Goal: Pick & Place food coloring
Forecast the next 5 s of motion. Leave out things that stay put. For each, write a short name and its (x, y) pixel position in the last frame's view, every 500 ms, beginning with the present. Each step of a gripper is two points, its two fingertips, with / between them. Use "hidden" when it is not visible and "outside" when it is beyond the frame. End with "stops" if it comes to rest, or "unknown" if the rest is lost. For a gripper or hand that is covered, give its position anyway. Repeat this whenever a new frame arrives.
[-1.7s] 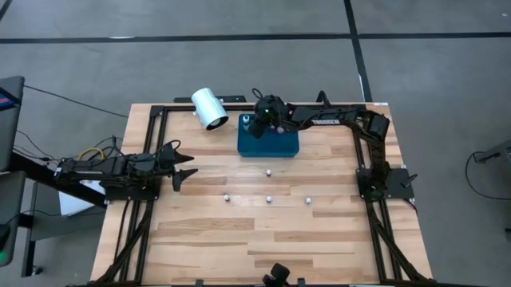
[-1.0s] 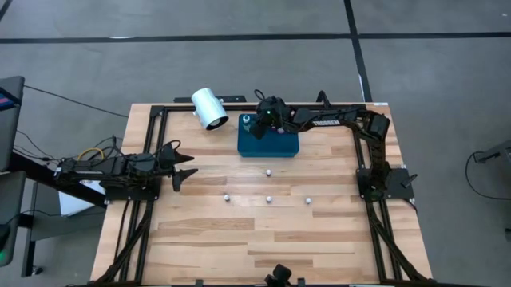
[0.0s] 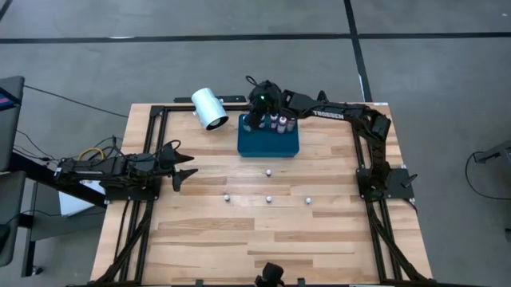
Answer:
robot's left gripper: (194, 159)/(198, 169) (195, 160)/(198, 171) (197, 164)/(199, 174) (199, 169)/(195, 181) (208, 173)/(204, 185) (223, 180)/(219, 193) (228, 181)/(226, 192) (227, 196)/(227, 206) (223, 197)/(225, 207) (222, 191)/(226, 201) (220, 185)/(225, 195)
robot's right gripper: (250, 107)/(253, 103) (255, 109)/(258, 104) (287, 133)/(290, 128) (310, 156)/(313, 151) (317, 163)/(320, 159) (307, 165)/(309, 160) (307, 156)/(308, 152) (316, 158)/(317, 153) stops

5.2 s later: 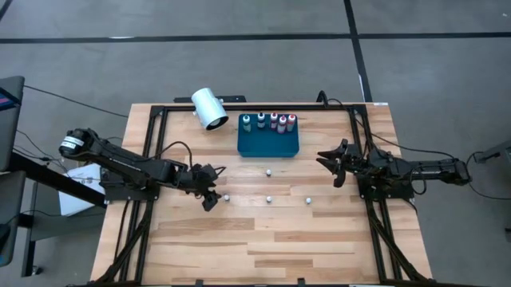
robot's left gripper: (216, 186)/(222, 196) (218, 190)/(223, 201) (227, 195)/(231, 206) (227, 191)/(232, 201) (230, 194)/(233, 199) (231, 197)/(232, 199) (236, 194)/(237, 196) (254, 149)/(255, 151) (260, 122)/(262, 124) (262, 136)/(264, 138) (255, 138)/(256, 141)

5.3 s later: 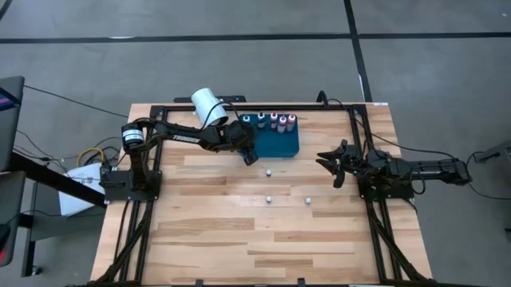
robot's left gripper: (253, 142)/(254, 145) (254, 143)/(255, 146) (253, 141)/(256, 147) (255, 129)/(258, 135) (261, 166)/(263, 174) (259, 189)/(262, 197) (263, 200)/(265, 207) (265, 192)/(268, 199) (267, 194)/(269, 201) (270, 196)/(272, 204) (272, 195)/(275, 202)

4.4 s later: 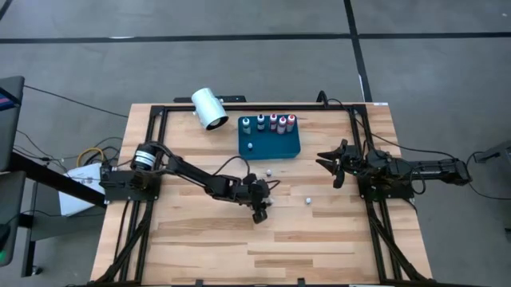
small white cap: (269, 199) hidden hidden hidden hidden hidden hidden hidden (261, 144) stops
robot's left gripper: (268, 197)/(270, 204) (272, 194)/(275, 202) (273, 197)/(274, 201) (280, 189)/(281, 192) (278, 150)/(280, 154) (270, 145)/(272, 148) (272, 141)/(274, 145) (269, 144)/(270, 147) (262, 143)/(264, 146) stops

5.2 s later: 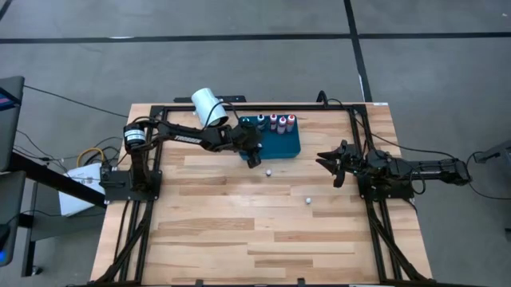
robot's left gripper: (261, 144)/(262, 148) (259, 143)/(261, 147) (260, 144)/(261, 147) (260, 143)/(261, 147) (259, 142)/(261, 147) (258, 139)/(261, 147) (263, 127)/(266, 136) (250, 141)/(254, 149) (244, 152)/(248, 160) (222, 160)/(226, 168) (212, 162)/(215, 169)
robot's right gripper: (316, 160)/(317, 155) (316, 159)/(317, 155) (316, 159)/(317, 155) (316, 159)/(317, 155) (316, 159)/(317, 155) (316, 159)/(317, 155) (316, 160)/(317, 155) (317, 160)/(318, 156) (313, 165)/(314, 160) (294, 176)/(294, 171) (270, 178)/(271, 172)

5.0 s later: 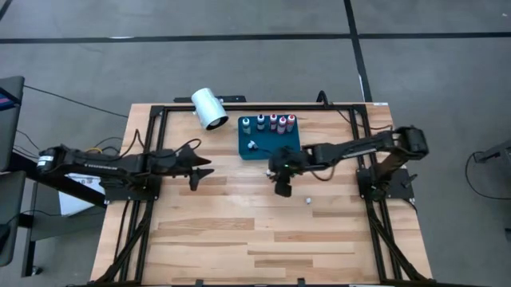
robot's left gripper: (212, 162)/(215, 169) (209, 161)/(212, 169) (209, 159)/(211, 168) (207, 158)/(209, 167) (200, 158)/(202, 167) (195, 158)/(197, 166) stops
robot's right gripper: (270, 178)/(271, 172) (270, 173)/(271, 168) (270, 172)/(271, 167) (269, 173)/(271, 168) (268, 172)/(270, 167) (269, 175)/(270, 171) (267, 175)/(268, 170) (267, 174)/(268, 171) (266, 170)/(267, 168) (277, 149)/(278, 147) (284, 144)/(285, 142)

